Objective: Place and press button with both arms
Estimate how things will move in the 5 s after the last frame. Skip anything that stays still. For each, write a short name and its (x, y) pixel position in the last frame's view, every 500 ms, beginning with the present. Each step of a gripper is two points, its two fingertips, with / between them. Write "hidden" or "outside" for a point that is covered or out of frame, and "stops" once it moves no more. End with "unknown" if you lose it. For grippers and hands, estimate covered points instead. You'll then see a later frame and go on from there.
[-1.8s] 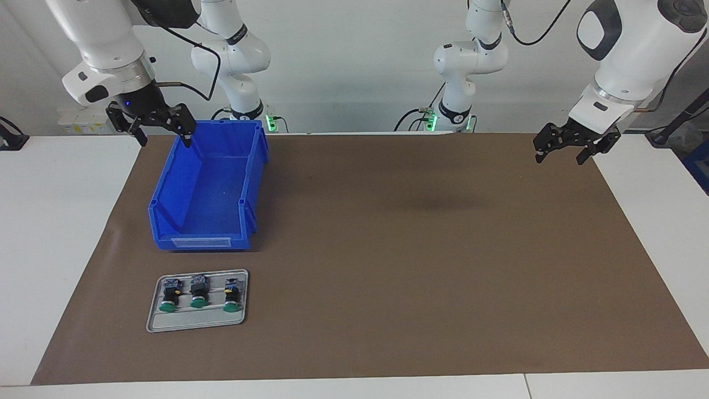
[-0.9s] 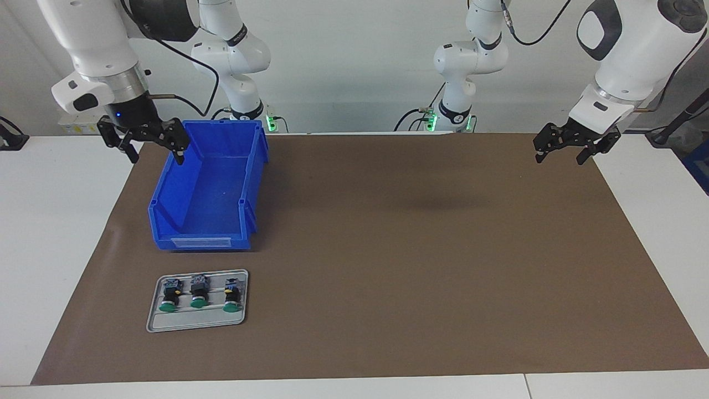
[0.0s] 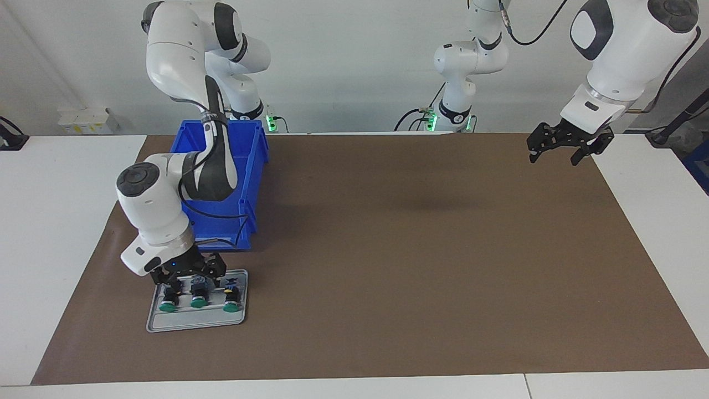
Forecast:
green push button: (199, 292) (199, 292) (200, 293) (198, 293) (201, 292) (272, 266) (342, 241) (384, 227) (389, 224) stops
robot's left gripper: (533, 159)/(572, 161) (530, 163)/(568, 163) (535, 163)/(574, 163) (530, 165)/(569, 165) (529, 165)/(568, 165) (531, 165)/(569, 165) (533, 170)/(572, 170) (522, 177)/(562, 178) (511, 178)/(550, 182) (478, 187)/(515, 199) (438, 191)/(467, 212)
robot's right gripper: (179, 290)/(216, 286) (180, 291)/(208, 287) (188, 293)/(212, 290) (190, 296)/(207, 294) (190, 293)/(205, 293) (264, 260)/(274, 269) (348, 228)/(352, 239) (387, 223)/(388, 232) (386, 214)/(390, 228) (344, 201)/(358, 221) (246, 192)/(272, 208)

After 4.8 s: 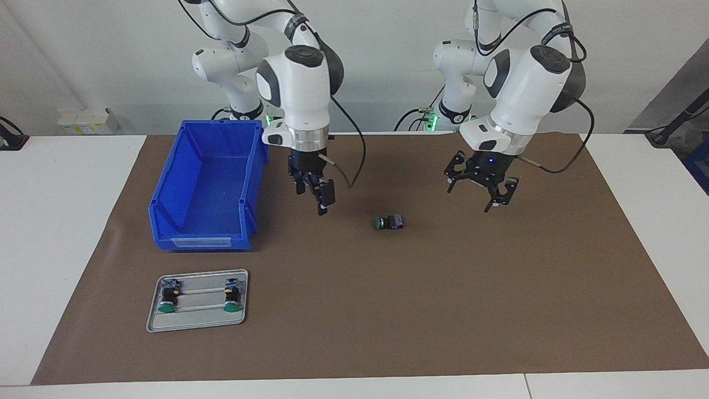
robot's left gripper: (448, 191)/(481, 210) (418, 191)/(438, 215) (404, 190)/(418, 215) (383, 191)/(396, 216) (377, 204)/(388, 227) (373, 208)/(383, 231) (373, 210)/(383, 233) (373, 210)/(383, 233) stops
robot's right gripper: (285, 194)/(307, 212) (186, 186)/(219, 197) (154, 148)/(191, 156) (162, 145)/(198, 153) (157, 147)/(197, 150) (157, 147)/(197, 149) (154, 147)/(194, 149) (148, 146)/(187, 150) stops

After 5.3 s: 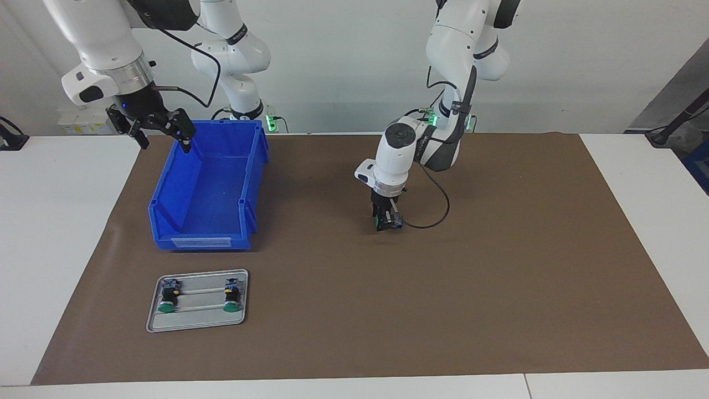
green push button: (389, 222) (390, 227) (390, 233) (391, 238) (407, 250) (409, 253) (411, 249) (408, 243) (407, 238) (405, 232) (399, 222)
robot's left gripper: (375, 218)/(379, 229) (376, 219)/(379, 229) (380, 223)/(384, 233) (379, 235)/(386, 246) (395, 247)/(404, 259) (396, 248)/(406, 261) (399, 246)/(408, 259) (397, 237)/(406, 250) (397, 232)/(406, 245) (394, 225)/(402, 237) (387, 214)/(395, 226)

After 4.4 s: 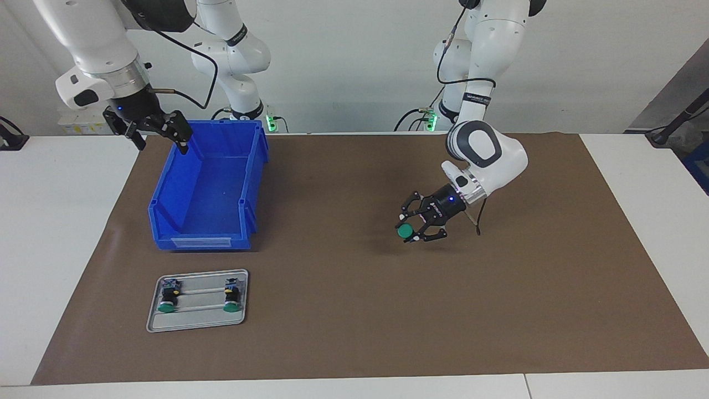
green push button: (407, 234) (400, 225) (395, 216) (393, 212) (390, 209) stops
robot's left gripper: (396, 228)/(404, 240) (389, 216)/(397, 228) (384, 209)/(391, 221) (382, 206)/(389, 218) (381, 204)/(387, 215) (378, 200)/(384, 212) (375, 197)/(381, 208) (376, 196)/(381, 207) (377, 197)/(382, 208) (379, 196)/(387, 213) (380, 197)/(388, 213)

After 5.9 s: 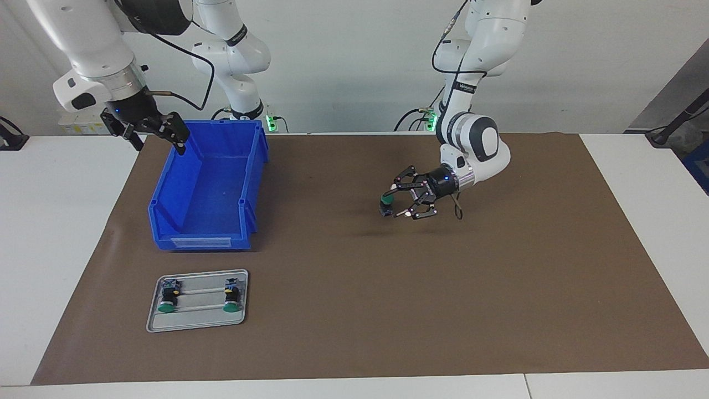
robot's left gripper: (385, 196)/(394, 215) (378, 184)/(392, 204) (373, 176)/(388, 199) (384, 172)/(400, 192) (397, 181)/(417, 191) (383, 181)/(395, 183) (392, 189)/(392, 189) (392, 195)/(393, 195) (389, 202)/(390, 202) stops

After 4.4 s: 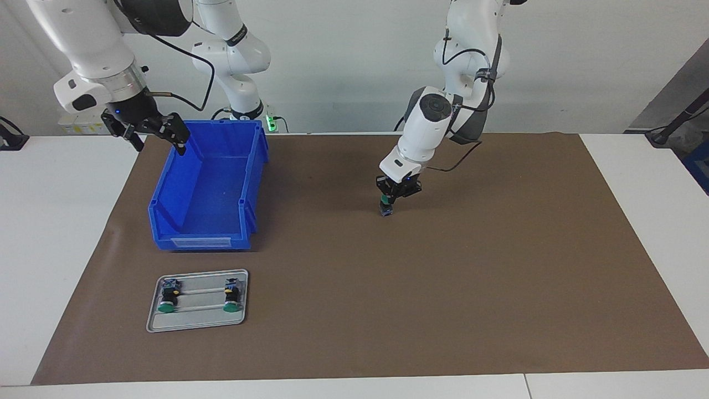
robot's left gripper: (390, 202)/(390, 202) (390, 203)/(390, 203) (389, 204)/(390, 204) (407, 206)/(412, 206) (489, 203)/(496, 203) (533, 186)/(556, 185) (536, 159)/(565, 159) (544, 155)/(585, 154) (544, 169)/(584, 167) (535, 168)/(574, 167) (535, 167)/(572, 166)
robot's right gripper: (142, 148)/(181, 152) (142, 148)/(182, 152) (142, 148)/(182, 152) (142, 148)/(181, 152) (153, 152)/(193, 153) (245, 168)/(283, 171) (339, 201)/(371, 207) (372, 210)/(403, 213) (376, 211)/(405, 214) (373, 207)/(402, 210) (374, 208)/(399, 210)

